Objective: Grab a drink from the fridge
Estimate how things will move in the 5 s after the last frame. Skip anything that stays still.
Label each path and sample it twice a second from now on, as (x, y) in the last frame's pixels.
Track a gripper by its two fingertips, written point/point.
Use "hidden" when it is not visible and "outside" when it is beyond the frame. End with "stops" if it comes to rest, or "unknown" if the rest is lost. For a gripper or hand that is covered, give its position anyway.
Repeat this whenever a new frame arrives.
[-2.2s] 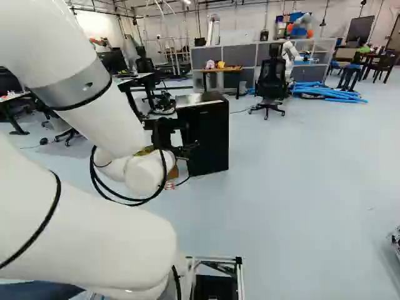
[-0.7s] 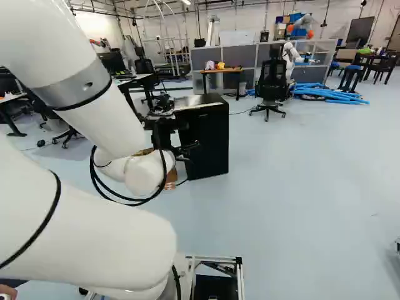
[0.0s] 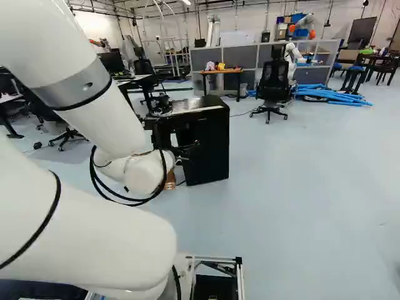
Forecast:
black mini fridge door: (207, 146) (211, 151) (221, 156) (223, 158) (226, 162) (227, 166) stops

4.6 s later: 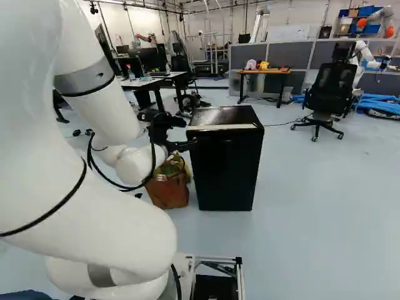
gripper with orange fingertips: (168, 132)/(196, 139) (168, 132)/(194, 138) (169, 132)/(194, 138) (171, 134)/(193, 141) (173, 136)/(193, 144) (174, 137)/(193, 146) (177, 136)/(192, 146) (179, 134)/(193, 146) (181, 133)/(195, 144) (184, 132)/(197, 144) (186, 132)/(201, 145)

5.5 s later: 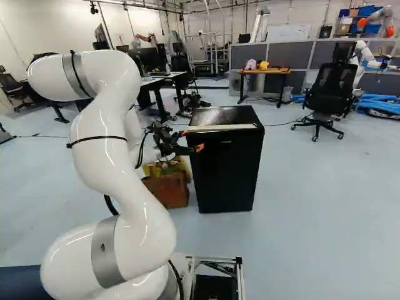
black mini fridge door: (226, 170) (226, 173) (226, 177) (226, 178) (226, 178) (229, 181) (233, 185) (239, 190) (246, 193) (256, 196) (266, 196)
gripper with orange fingertips: (189, 132)/(204, 146) (191, 135)/(204, 148) (193, 138)/(205, 151) (193, 142)/(206, 155) (194, 146)/(209, 159) (200, 151)/(213, 167) (211, 159)/(222, 178) (226, 167)/(232, 190) (243, 171)/(243, 199) (259, 174)/(252, 203) (275, 175)/(264, 205)

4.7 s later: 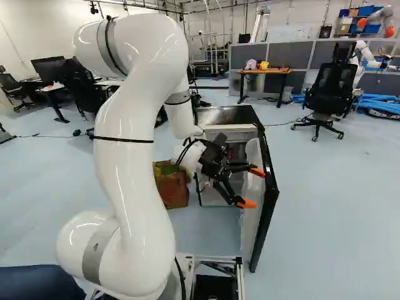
black mini fridge door: (260, 196) (271, 196) (281, 196) (289, 194) stops
gripper with orange fingertips: (265, 175)/(256, 205) (282, 175)/(269, 205) (297, 174)/(283, 203) (307, 169)/(297, 198) (306, 166)/(301, 195) (297, 157)/(304, 186) (280, 151)/(295, 178) (262, 148)/(282, 169) (244, 145)/(267, 159) (226, 142)/(254, 151) (212, 144)/(239, 148)

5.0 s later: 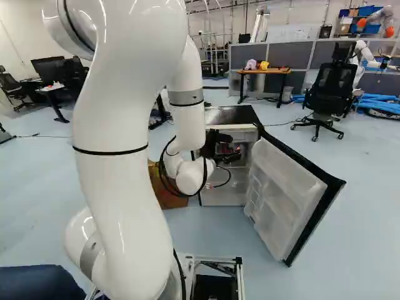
gripper with orange fingertips: (212, 144)/(239, 148) (205, 148)/(232, 151) (203, 150)/(229, 153) (204, 152)/(229, 155) (205, 154)/(230, 156) (207, 154)/(231, 157) (209, 155)/(232, 157) (210, 155)/(233, 157) (212, 153)/(234, 156) (213, 151)/(235, 154) (214, 150)/(236, 152)

